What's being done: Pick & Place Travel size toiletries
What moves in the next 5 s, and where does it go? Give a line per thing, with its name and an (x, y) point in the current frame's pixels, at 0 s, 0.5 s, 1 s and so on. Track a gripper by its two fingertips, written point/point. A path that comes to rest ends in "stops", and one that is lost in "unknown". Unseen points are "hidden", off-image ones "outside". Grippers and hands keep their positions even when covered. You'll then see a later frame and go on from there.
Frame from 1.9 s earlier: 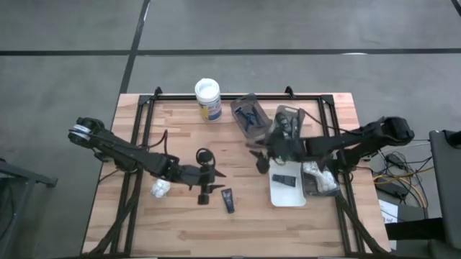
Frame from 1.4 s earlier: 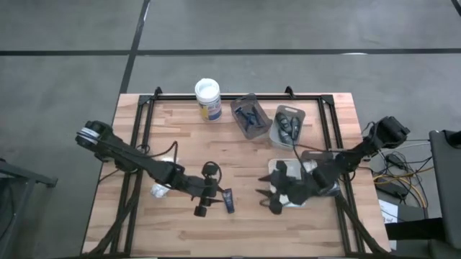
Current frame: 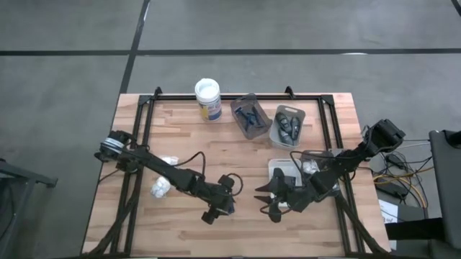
dark toiletry tube: (228, 200) (228, 200) (228, 200) (229, 201) (230, 206) (230, 209) (230, 208) (233, 207) (237, 203) (231, 186) (222, 179)
robot's left gripper: (235, 202)/(229, 214) (229, 200)/(222, 212) (227, 200)/(221, 212) (227, 199)/(222, 211) (233, 212)/(227, 221) (234, 207)/(228, 215) (234, 206)/(229, 214) (234, 204)/(231, 210) (240, 202)/(236, 208) (235, 181)/(232, 187) (222, 171)/(219, 179)
robot's right gripper: (254, 196)/(255, 191) (254, 196)/(255, 192) (255, 195)/(255, 192) (254, 197)/(254, 191) (253, 199)/(254, 192) (253, 200)/(254, 191) (253, 199)/(254, 191) (253, 197)/(253, 192) (252, 195)/(253, 190) (252, 190)/(253, 180) (242, 188)/(240, 175)

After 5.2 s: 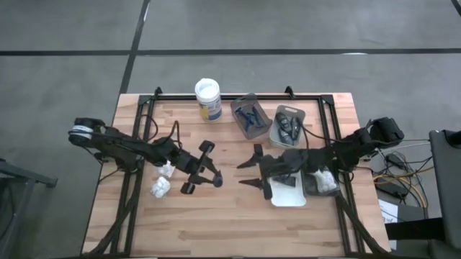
dark toiletry tube: (218, 180) (229, 187) (238, 191) (240, 191) (239, 191) (240, 189) (250, 183) (265, 178) (283, 176) (292, 175) (292, 176)
robot's left gripper: (221, 175)/(217, 182) (233, 180)/(229, 187) (244, 185)/(239, 192) (244, 184)/(240, 192) (245, 185)/(240, 192) (245, 179)/(237, 192) (233, 171)/(227, 183) (232, 167)/(227, 179) stops
robot's right gripper: (239, 182)/(237, 169) (238, 179)/(234, 166) (241, 183)/(236, 173) (245, 187)/(242, 183) (243, 186)/(243, 186) (245, 186)/(245, 186) (257, 180)/(257, 180) (277, 178)/(277, 178) (296, 180)/(296, 180) (304, 178)/(304, 178) (304, 179)/(304, 179)

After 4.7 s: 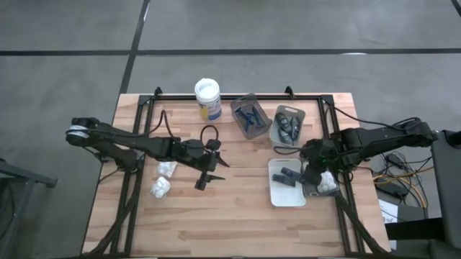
dark toiletry tube: (293, 175) (291, 176) (294, 190) stops
crumpled white wipe: (168, 166) (168, 166) (168, 166) (168, 166) (168, 166) (168, 166) (168, 166) (168, 166) (170, 168) (180, 170) (201, 166)
robot's left gripper: (229, 166)/(225, 178) (227, 167)/(223, 178) (223, 168)/(219, 179) (221, 169)/(218, 180) (202, 170)/(201, 180) (199, 167)/(199, 177) (183, 164)/(184, 175) (173, 158)/(177, 167) (162, 161)/(167, 170) (175, 167)/(176, 169) (201, 165)/(201, 166)
robot's right gripper: (304, 178)/(304, 178) (301, 180)/(301, 180) (300, 183)/(302, 180) (301, 188)/(305, 182) (294, 188)/(296, 179) (285, 187)/(283, 175) (273, 185)/(269, 170) (267, 189)/(263, 175) (260, 188)/(256, 175) (260, 186)/(256, 175) (255, 184)/(251, 173)

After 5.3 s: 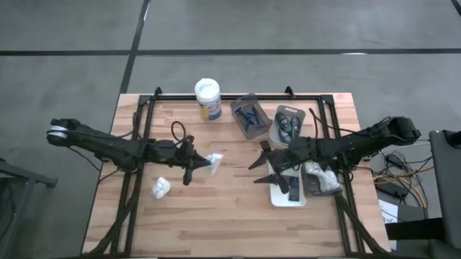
crumpled white wipe: (214, 163) (227, 164) (239, 162) (244, 160) (246, 159) (255, 158) (274, 160) (302, 180) (326, 191) (327, 191) (326, 186)
robot's left gripper: (210, 162)/(210, 162) (222, 164)/(222, 164) (239, 164)/(239, 165) (242, 159)/(242, 159) (241, 159)/(241, 161) (238, 157)/(238, 166) (233, 160)/(233, 168) stops
robot's right gripper: (253, 182)/(249, 170) (248, 168)/(247, 155) (247, 160)/(247, 150) (247, 160)/(248, 151) (248, 156)/(248, 155) (252, 157)/(252, 156) (276, 159)/(276, 158) (299, 176)/(299, 176) (323, 187)/(323, 187) (324, 186)/(324, 186) (323, 179)/(323, 178)

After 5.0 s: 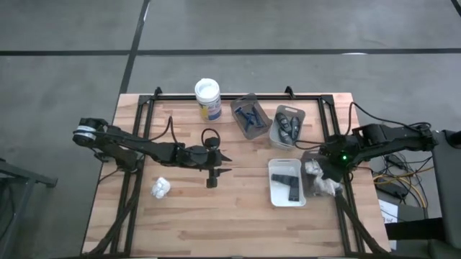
robot's left gripper: (231, 160)/(231, 168) (231, 160)/(231, 168) (231, 160)/(231, 168) (230, 162)/(230, 170) (223, 170)/(223, 178) (203, 174)/(203, 182) (187, 175)/(189, 182) (172, 179)/(175, 185) (164, 177)/(167, 183) (163, 180)/(166, 187) (156, 182)/(159, 188)
robot's right gripper: (323, 179)/(323, 178) (321, 178)/(322, 176) (320, 178)/(322, 174) (317, 177)/(321, 172) (293, 167)/(292, 159) (271, 171)/(270, 162) (259, 174)/(258, 168) (250, 176)/(249, 172) stops

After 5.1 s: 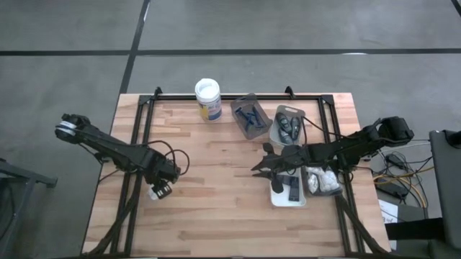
crumpled white wipe: (158, 190) (163, 191) (170, 191) (182, 185) (208, 162) (214, 154) (215, 150) (216, 146) stops
robot's left gripper: (156, 183)/(159, 189) (164, 181)/(168, 187) (170, 182)/(173, 186) (187, 183)/(187, 183) (209, 161)/(209, 161) (215, 148)/(215, 148) stops
robot's right gripper: (252, 175)/(251, 171) (252, 176)/(251, 170) (253, 177)/(252, 170) (253, 175)/(253, 171) (249, 172)/(248, 169) (237, 166)/(238, 158) (221, 166)/(223, 157) (226, 154)/(227, 150) (225, 158)/(226, 154) (223, 158)/(225, 150) (226, 154)/(226, 154)

